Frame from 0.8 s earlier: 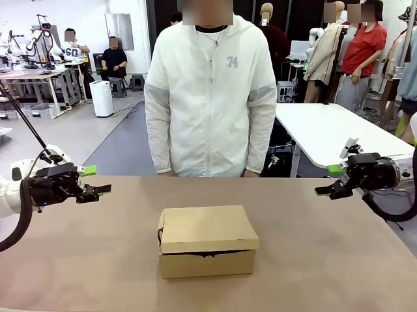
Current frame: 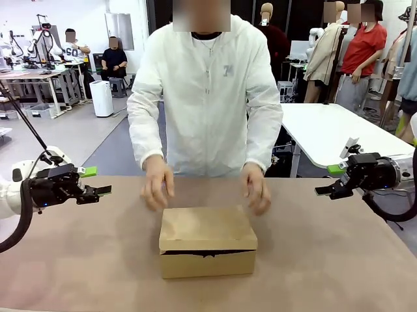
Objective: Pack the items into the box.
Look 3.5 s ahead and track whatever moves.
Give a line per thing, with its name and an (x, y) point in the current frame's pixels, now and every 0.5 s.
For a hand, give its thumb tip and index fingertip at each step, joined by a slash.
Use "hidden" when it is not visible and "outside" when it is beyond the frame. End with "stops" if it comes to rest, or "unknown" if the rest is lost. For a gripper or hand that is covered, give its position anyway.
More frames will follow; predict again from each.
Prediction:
hand on the left: (172, 195)/(165, 206) (193, 242)/(184, 253) (185, 240)/(179, 249) (186, 238)/(177, 247) (191, 224)/(178, 237) (190, 201)/(179, 212) (188, 168)/(184, 172) outside
hand on the right: (246, 195)/(251, 208) (228, 239)/(232, 250) (226, 240)/(229, 249) (220, 235)/(229, 246) (214, 219)/(231, 236) (219, 199)/(230, 212) (221, 169)/(225, 172) outside

